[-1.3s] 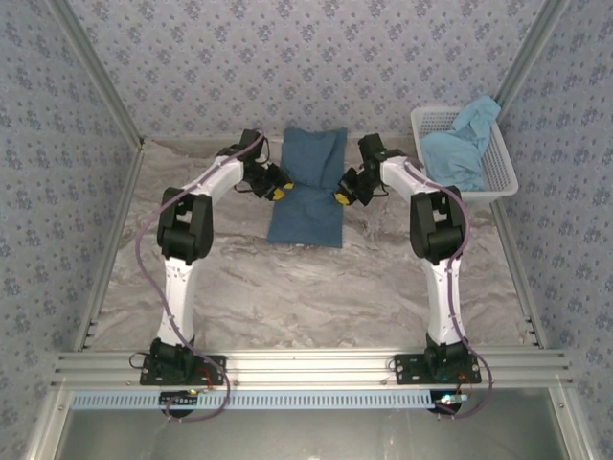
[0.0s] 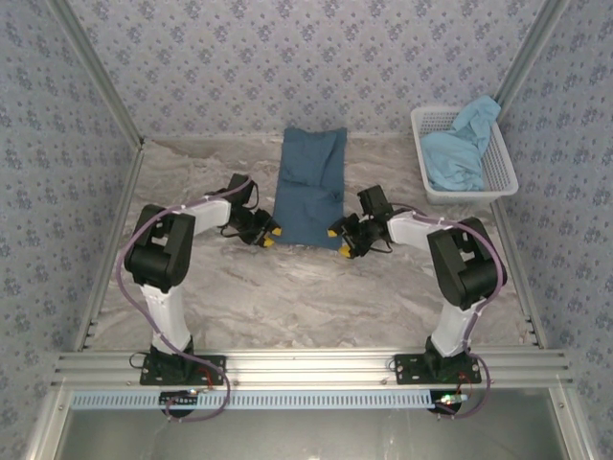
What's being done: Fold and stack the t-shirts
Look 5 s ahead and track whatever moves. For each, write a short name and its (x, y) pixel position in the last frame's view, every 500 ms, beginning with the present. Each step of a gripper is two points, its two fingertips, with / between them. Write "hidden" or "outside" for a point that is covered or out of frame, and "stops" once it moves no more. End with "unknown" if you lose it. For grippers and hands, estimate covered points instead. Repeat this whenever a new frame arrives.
dark blue t-shirt: (310, 189) (311, 188) (311, 188) (314, 190) (316, 200) (314, 241) (308, 247) (304, 239) (304, 233) (306, 229) (294, 219)
robot's left gripper: (274, 241)/(279, 235) (279, 233)/(279, 233) (279, 232)/(279, 232) (283, 188)/(283, 188) (286, 253)/(286, 253) (288, 284)/(288, 284) (276, 266)/(276, 266) (272, 228)/(272, 228) (269, 210)/(279, 198) (274, 237)/(283, 225) (313, 274)/(322, 255)
robot's right gripper: (331, 235)/(340, 249) (335, 240)/(344, 253) (337, 244)/(338, 245) (346, 182)/(346, 183) (352, 257)/(353, 258) (361, 291)/(361, 291) (351, 252)/(352, 253) (339, 215)/(339, 216) (343, 196)/(350, 204) (348, 199)/(355, 205) (341, 212)/(348, 219)

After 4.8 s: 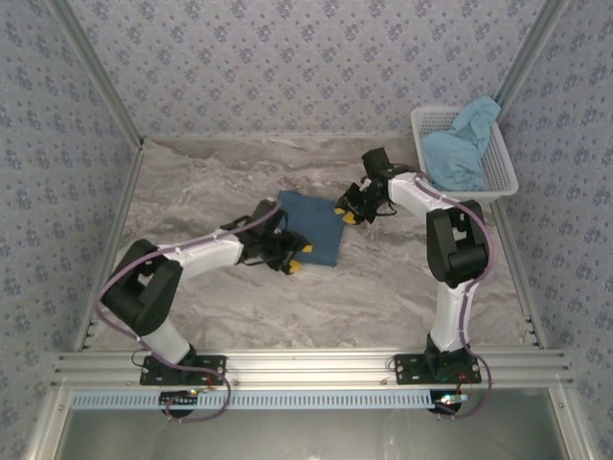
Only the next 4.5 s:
dark blue t-shirt: (307, 227) (274, 208) (240, 188) (205, 172) (191, 166) stops
robot's left gripper: (300, 264)/(309, 251) (315, 264)/(319, 248) (290, 224)/(290, 220) (210, 193)/(210, 188) (203, 190)/(206, 176) (177, 187)/(195, 158) (147, 219)/(178, 196) (158, 240)/(190, 229) (163, 229)/(194, 221) (165, 227)/(197, 220)
robot's right gripper: (338, 212)/(344, 218) (350, 206)/(357, 212) (360, 213)/(367, 220) (363, 221)/(371, 229) (357, 219)/(364, 226) (363, 178)/(377, 195) (409, 188)/(439, 207) (420, 236)/(454, 243) (416, 225)/(448, 231) (414, 216)/(447, 221)

